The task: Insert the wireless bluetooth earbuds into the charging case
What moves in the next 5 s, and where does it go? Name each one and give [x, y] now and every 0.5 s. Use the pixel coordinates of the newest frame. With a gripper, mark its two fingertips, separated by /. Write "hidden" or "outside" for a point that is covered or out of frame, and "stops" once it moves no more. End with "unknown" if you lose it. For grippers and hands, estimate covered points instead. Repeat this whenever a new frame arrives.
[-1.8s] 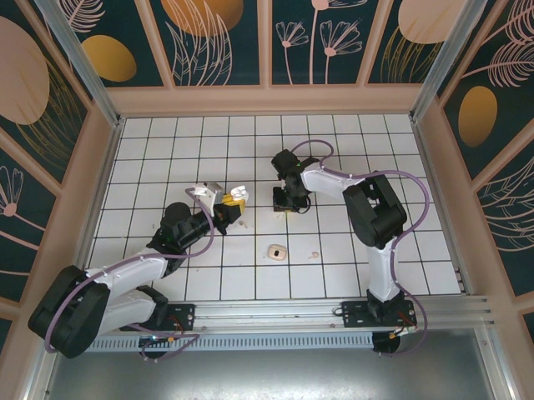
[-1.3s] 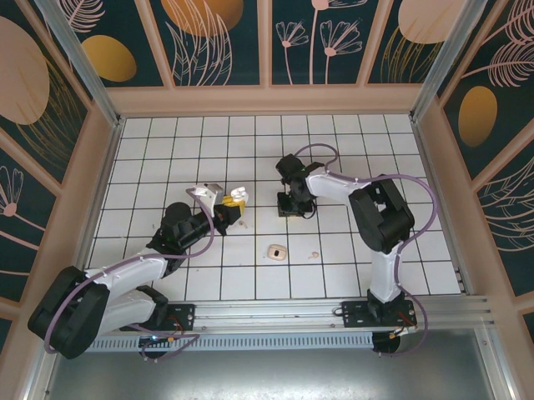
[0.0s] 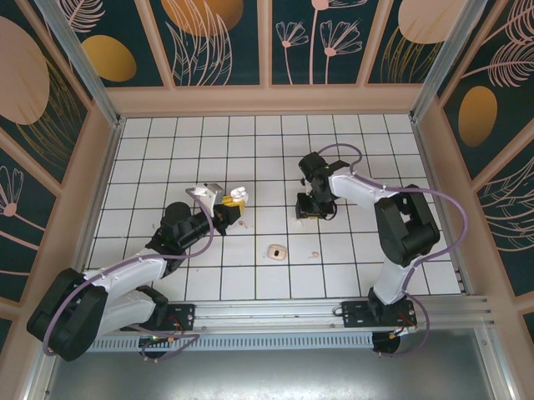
white round charging case: [239, 194] [239, 194] [239, 194] [239, 195] [247, 193] [263, 190] [270, 188] [273, 185] stops
white earbud: [301, 222] [302, 222] [302, 222] [302, 222] [302, 222] hidden hidden [287, 180] [283, 178] [275, 177] [272, 178]
robot's left gripper: [239, 199]/[242, 202] [239, 199]/[242, 201] [239, 199]/[242, 201] [239, 200]/[242, 202] [243, 201]/[246, 203] [264, 194]/[266, 197] [270, 192]/[272, 195] [273, 190]/[274, 192] stops
robot's right gripper: [302, 218]/[311, 218] [296, 219]/[305, 218] [296, 220]/[303, 219] [296, 220]/[301, 220] [298, 214]/[302, 214] [297, 200]/[301, 200] [297, 190]/[301, 190] [295, 181]/[299, 181] [286, 176]/[289, 175] [279, 178]/[282, 176] [275, 178]/[278, 176]

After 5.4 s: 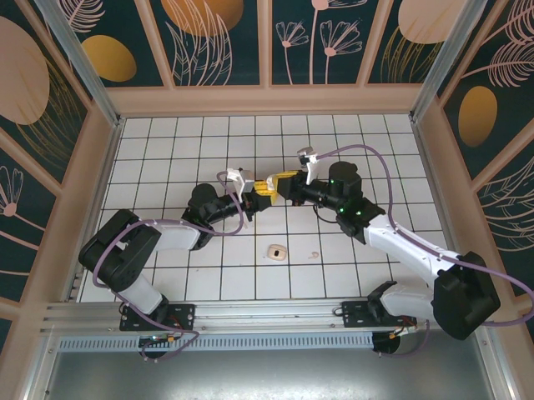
white round charging case: [275, 182] [275, 183] [275, 183] [275, 183] [275, 182] [276, 182] [277, 184] [278, 188] [277, 190] [284, 188] [293, 185]
robot's left gripper: [275, 188]/[277, 191] [276, 187]/[277, 190] [276, 188]/[278, 192] [276, 189]/[277, 192] [276, 189]/[277, 192] [275, 187]/[277, 190] [276, 188]/[278, 191] [279, 193]/[280, 197] [280, 192]/[281, 196] [281, 186]/[282, 189] [282, 182]/[285, 181]
robot's right gripper: [274, 179]/[276, 177] [275, 180]/[277, 178] [274, 184]/[277, 181] [273, 187]/[278, 184] [271, 190]/[279, 184] [277, 187]/[284, 181] [281, 184]/[287, 181] [281, 180]/[287, 176] [281, 183]/[285, 179] [296, 182]/[304, 180] [314, 187]/[324, 192]

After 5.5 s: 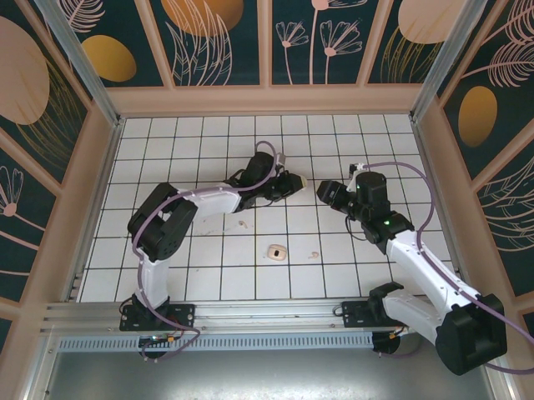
white round charging case: [301, 182] [302, 188] [302, 194] stops
robot's left gripper: [300, 187]/[302, 185] [305, 193]/[308, 191] [304, 197]/[307, 195] [301, 200]/[307, 197] [294, 198]/[304, 194] [272, 195]/[284, 193] [273, 242]/[290, 246] [268, 249]/[287, 254] [267, 251]/[285, 257] stops

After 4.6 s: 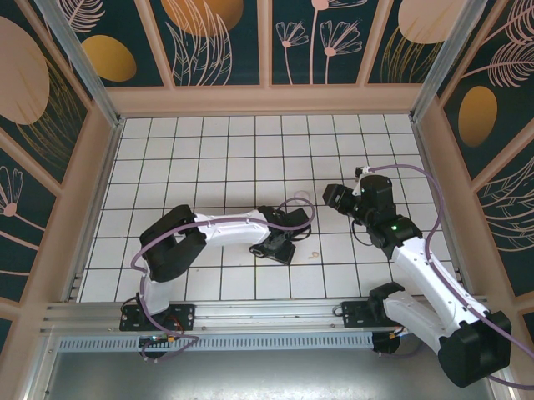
pink charging case: hidden hidden hidden [278, 237] [286, 235] [288, 232] [288, 232] [288, 229] [290, 220] stops
robot's left gripper: [266, 252]/[283, 258] [267, 249]/[281, 255] [263, 235]/[275, 243] [270, 230]/[280, 239] [281, 231]/[290, 243] [285, 227]/[293, 239] [285, 227]/[294, 239] [279, 217]/[297, 241] [270, 205]/[286, 228] [267, 202]/[280, 227] [269, 202]/[279, 227]
robot's right gripper: [327, 190]/[341, 194] [326, 190]/[340, 195] [317, 194]/[327, 198] [305, 205]/[312, 206] [290, 224]/[297, 222] [288, 231]/[295, 229] [288, 233]/[293, 232] [290, 230]/[293, 229] [293, 221]/[296, 220] [296, 217]/[297, 214] [297, 216]/[298, 213]

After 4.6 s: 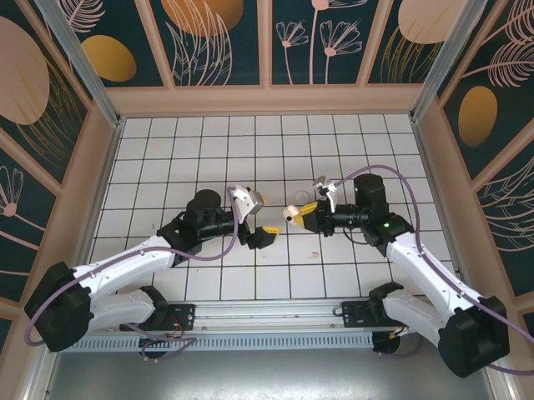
pink charging case: [292, 214] [291, 217] [290, 220] [289, 224] [286, 227] [286, 225] [287, 225] [287, 224] [281, 220] [276, 217] [276, 217]
robot's left gripper: [267, 203]/[280, 228] [269, 204]/[278, 228] [275, 214]/[279, 236] [283, 220]/[283, 235] [283, 228]/[283, 234] [283, 226]/[283, 231] [284, 227]/[284, 232] [283, 229]/[283, 234] [274, 225]/[275, 229] stops
robot's right gripper: [296, 217]/[297, 214] [298, 216]/[299, 212] [297, 218]/[298, 213] [293, 228]/[292, 223] [291, 232]/[290, 227] [291, 231]/[289, 221] [296, 217]/[296, 205] [300, 212]/[302, 197] [312, 197]/[323, 195] [312, 235]/[322, 240] [315, 252]/[324, 258]

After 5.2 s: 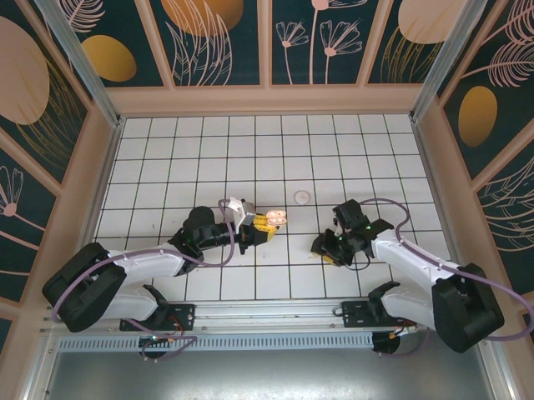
robot's right gripper: [314, 252]/[323, 258] [311, 251]/[320, 256] [309, 249]/[317, 253] [305, 241]/[313, 245] [310, 241]/[318, 245] [310, 248]/[318, 253] [308, 249]/[315, 253] [306, 248]/[313, 252] [303, 239]/[311, 243] [306, 244]/[314, 246] [303, 247]/[311, 248]

